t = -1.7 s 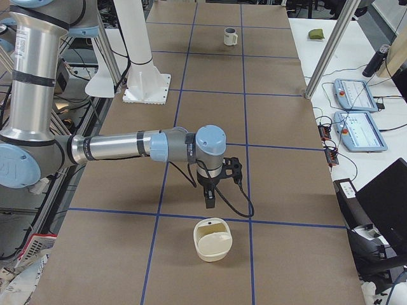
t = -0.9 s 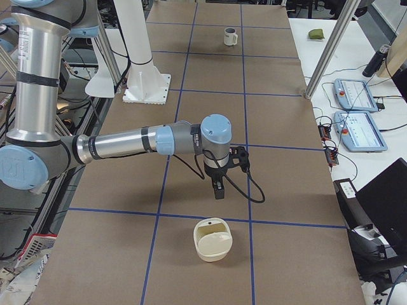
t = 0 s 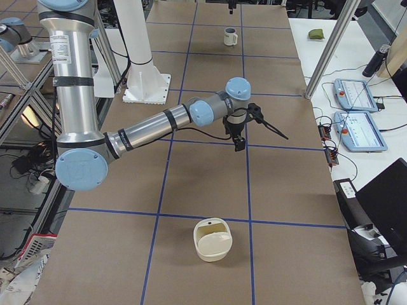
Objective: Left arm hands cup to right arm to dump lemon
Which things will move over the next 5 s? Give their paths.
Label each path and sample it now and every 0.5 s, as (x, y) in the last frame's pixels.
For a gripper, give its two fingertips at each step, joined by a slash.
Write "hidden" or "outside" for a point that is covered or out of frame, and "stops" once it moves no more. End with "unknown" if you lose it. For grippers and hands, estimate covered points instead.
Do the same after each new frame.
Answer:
white mug: (230, 37) (230, 37) (230, 37) (231, 37) (233, 36) (240, 35) (254, 34) (256, 38) (258, 43) (252, 47) (243, 51)
robot's left gripper: (235, 11)/(231, 16) (234, 24)/(233, 29) (233, 29)/(233, 33) (232, 31)/(231, 34) (232, 32)/(232, 32) (239, 29)/(239, 30) (251, 30)/(251, 30) (253, 36)/(253, 36) (254, 40)/(255, 40) (245, 47)/(245, 47) (235, 51)/(235, 51)
robot's right gripper: (228, 134)/(237, 150) (228, 123)/(237, 138) (228, 123)/(237, 138) (228, 122)/(237, 137) (231, 118)/(241, 132) (243, 101)/(254, 114) (244, 86)/(258, 95) (243, 73)/(258, 78) (233, 65)/(246, 68) (227, 61)/(239, 64) (227, 60)/(239, 63)

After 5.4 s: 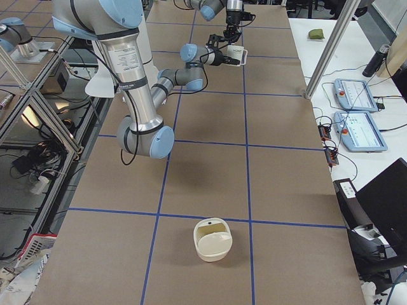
white mug: (236, 55) (233, 56) (232, 56) (233, 60) (236, 68) (244, 80) (242, 99) (232, 122) (223, 144) (215, 166) (209, 183)
robot's left gripper: (230, 52)/(231, 52) (227, 52)/(228, 52) (226, 52)/(227, 52) (223, 49)/(229, 49) (232, 38)/(239, 39) (237, 35)/(239, 38) (238, 25)/(236, 29) stops
robot's right gripper: (227, 60)/(239, 62) (227, 60)/(239, 62) (227, 60)/(239, 62) (228, 64)/(239, 66) (231, 72)/(240, 77) (237, 81)/(246, 89) (236, 96)/(245, 106) (224, 120)/(232, 133) (212, 149)/(217, 166) (205, 163)/(206, 183) (212, 167)/(209, 183)

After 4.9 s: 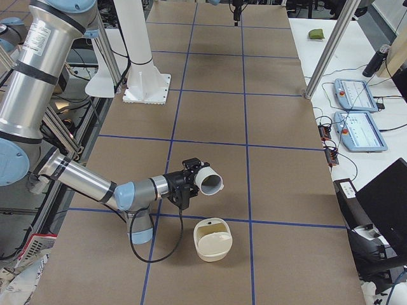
white mug: (209, 181) (210, 187) (211, 193) (210, 198) (209, 204) (216, 189) (222, 177) (227, 174) (233, 170) (246, 158) (268, 137)
robot's right gripper: (210, 165)/(208, 183) (214, 170)/(210, 183) (219, 180)/(213, 185) (218, 195)/(214, 188) (218, 199)/(214, 189) (225, 177)/(220, 179) (217, 162)/(216, 180) (214, 167)/(218, 186) (216, 168)/(223, 186) (235, 156)/(243, 172) (257, 133)/(265, 147)

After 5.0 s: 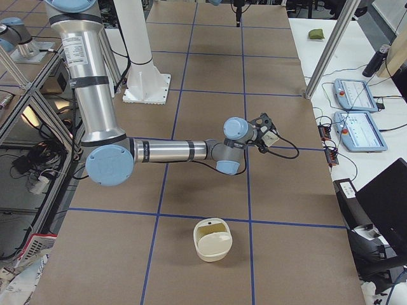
white mug: (268, 137) (269, 117) (267, 102) (262, 89) (257, 82) (253, 77) (253, 74) (252, 72) stops
robot's left gripper: (239, 24)/(238, 29) (241, 34)/(242, 38) (242, 38)/(247, 41) (245, 45)/(253, 48) (250, 49)/(259, 51) (251, 53)/(259, 55) (248, 59)/(253, 60) (245, 62)/(250, 63) stops
robot's right gripper: (257, 133)/(265, 147) (262, 113)/(271, 125) (259, 106)/(269, 113) (256, 94)/(265, 98) (252, 85)/(260, 89) (249, 80)/(256, 84) (248, 77)/(256, 82) (248, 76)/(256, 80) (247, 76)/(255, 80) stops

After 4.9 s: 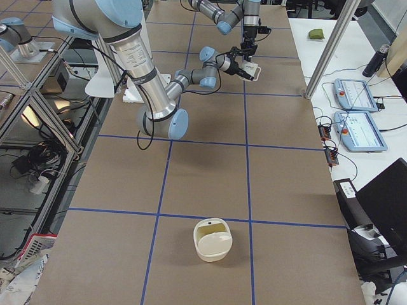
robot's left gripper: (246, 63)/(249, 64) (246, 65)/(248, 65) (246, 65)/(247, 66) (246, 66)/(246, 66) (246, 66)/(246, 66) (246, 66)/(246, 66) (246, 66)/(246, 66) (247, 67)/(247, 67) (251, 61)/(251, 62) (248, 50)/(248, 50) (241, 35)/(241, 35)
robot's right gripper: (245, 75)/(253, 79) (245, 75)/(253, 79) (245, 75)/(253, 79) (244, 77)/(252, 81) (242, 74)/(250, 79) (238, 69)/(246, 74) (234, 61)/(243, 66) (239, 71)/(247, 79) (246, 85)/(253, 96) (247, 104)/(253, 116) (246, 126)/(252, 141)

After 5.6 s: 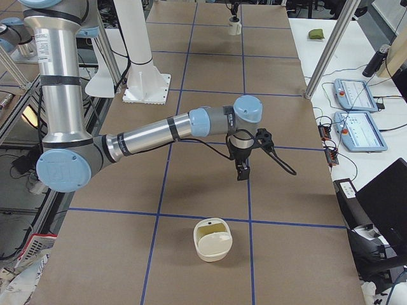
robot's left gripper: (236, 21)/(235, 22) (236, 22)/(235, 22) (235, 23)/(235, 24) (234, 22)/(232, 25) (235, 7)/(232, 13) outside/(228, 0) stops
robot's right gripper: (233, 159)/(240, 178) (226, 168)/(233, 188) (226, 169)/(232, 189) (225, 170)/(232, 190) (224, 171)/(231, 191) (223, 173)/(229, 194) (225, 174)/(230, 195) (227, 174)/(232, 195) (219, 187)/(222, 208) (214, 190)/(217, 212) (213, 191)/(216, 213)

